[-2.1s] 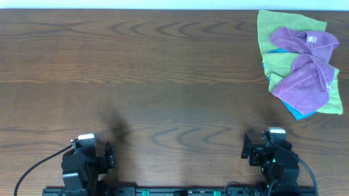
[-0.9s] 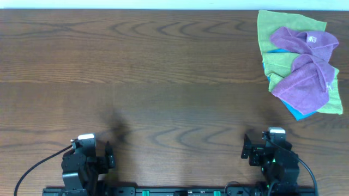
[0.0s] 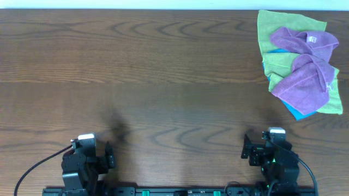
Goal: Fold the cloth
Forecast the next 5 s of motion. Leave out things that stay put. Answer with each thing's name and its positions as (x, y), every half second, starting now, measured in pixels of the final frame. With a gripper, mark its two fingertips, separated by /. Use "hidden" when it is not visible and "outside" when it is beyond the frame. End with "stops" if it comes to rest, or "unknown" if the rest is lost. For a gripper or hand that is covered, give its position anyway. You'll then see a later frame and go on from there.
purple cloth: (305, 85) (305, 85) (305, 85) (305, 85) (305, 85) (305, 85) (306, 85) (307, 86) (307, 87) (273, 90) (218, 95)
robot's right gripper: (246, 136)/(274, 137) (249, 131)/(278, 134) (271, 109)/(304, 119) (293, 85)/(323, 101) (291, 68)/(318, 82) (281, 73)/(304, 86) (280, 74)/(297, 85) (280, 78)/(291, 85) (295, 73)/(295, 73) (286, 74)/(286, 74) (220, 82)/(220, 82)

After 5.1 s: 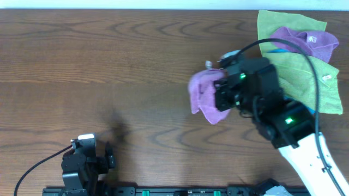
purple cloth: (211, 95) (172, 98) (165, 103) (165, 103) (165, 103) (165, 103) (165, 103) (165, 103) (165, 103) (171, 100) (185, 99)
robot's left gripper: (82, 146)/(110, 143) (82, 146)/(110, 143) (82, 146)/(110, 143) (82, 146)/(110, 143) (82, 146)/(109, 143) (83, 145)/(110, 143) (84, 145)/(111, 143) (90, 143)/(116, 143) (101, 138)/(126, 142) (110, 124)/(131, 128) (116, 117)/(134, 122)
robot's right gripper: (211, 84)/(211, 84) (165, 100)/(165, 100) (180, 77)/(204, 71) (180, 92)/(206, 87) (179, 112)/(198, 114) (173, 114)/(188, 120) (171, 114)/(183, 119) (169, 115)/(176, 118) (174, 117)/(174, 117) (194, 93)/(194, 93) (220, 84)/(228, 86)

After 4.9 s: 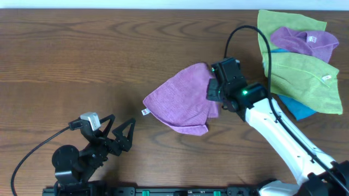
purple cloth: (184, 99) (186, 99) (186, 99) (190, 94) (200, 82) (203, 81) stops
robot's left gripper: (115, 117)/(134, 122) (116, 117)/(134, 122) (117, 118)/(134, 122) (117, 118)/(135, 123) (117, 120)/(135, 124) (116, 118)/(133, 120) (139, 105)/(154, 101) (156, 111)/(169, 101) (170, 114)/(182, 103) (174, 111)/(187, 99) (181, 110)/(186, 104)
robot's right gripper: (216, 87)/(220, 88) (217, 92)/(232, 96) (206, 98)/(221, 102) (214, 102)/(214, 102) (225, 58)/(227, 59) (215, 74)/(232, 75) (210, 76)/(226, 79) (218, 75)/(234, 78) (219, 79)/(235, 83) (218, 81)/(234, 84) (217, 81)/(233, 84)

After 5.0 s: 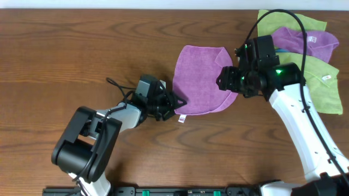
purple cloth: (203, 81) (200, 79) (197, 78) (194, 78) (192, 79) (191, 80) (190, 81) (190, 81) (192, 81) (195, 71) (190, 53)
robot's left gripper: (181, 110)/(186, 104) (173, 98)/(173, 98) (171, 100)/(171, 100) (164, 97)/(164, 96) (163, 96)/(163, 96) (159, 95)/(159, 94) (159, 95)/(159, 94) (159, 95)/(159, 95) (159, 94)/(159, 94) (153, 56)/(153, 56) (150, 42)/(150, 42)
robot's right gripper: (217, 81)/(233, 84) (217, 91)/(233, 93) (204, 91)/(216, 93) (207, 109)/(218, 111) (208, 104)/(218, 106) (222, 120)/(230, 123) (213, 105)/(226, 113) (210, 104)/(220, 112) (221, 109)/(221, 109) (235, 67)/(235, 67) (234, 39)/(234, 39)

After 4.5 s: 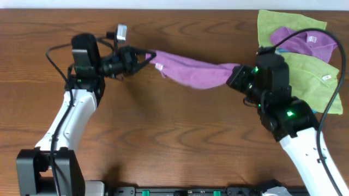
purple cloth: (195, 71) (190, 53) (185, 36) (183, 57) (182, 77) (185, 89) (189, 95) stops
robot's left gripper: (153, 56)/(153, 56) (150, 42)/(150, 42) (149, 18)/(149, 18) (151, 58)/(151, 58) (144, 88)/(144, 88) (142, 115)/(142, 114) (143, 111)/(145, 110) (168, 101)/(168, 101) (163, 99)/(164, 99) stops
robot's right gripper: (235, 67)/(235, 67) (234, 39)/(234, 39) (229, 23)/(229, 23) (228, 58)/(228, 58) (219, 89)/(219, 89) (223, 111)/(223, 111) (209, 103)/(229, 106) (201, 81)/(220, 80) (198, 76)/(213, 75) (195, 73)/(209, 72) (194, 70)/(206, 69)

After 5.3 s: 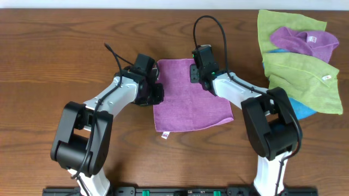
robot's left gripper: (162, 100)/(163, 100) (162, 100)/(162, 100) (161, 99)/(162, 99) (161, 100)/(162, 100) (150, 97)/(162, 94) (141, 105)/(153, 99) (145, 124)/(160, 114) (150, 124)/(163, 111) (157, 127)/(171, 113) (161, 119)/(171, 110) (166, 117)/(167, 117)
robot's right gripper: (196, 70)/(205, 69) (203, 66)/(203, 66) (219, 59)/(221, 59) (231, 59)/(249, 60) (226, 54)/(255, 58) (230, 88)/(255, 97) (228, 108)/(248, 121) (225, 109)/(244, 123) (224, 109)/(242, 123) (223, 110)/(240, 125) (228, 109)/(247, 123)

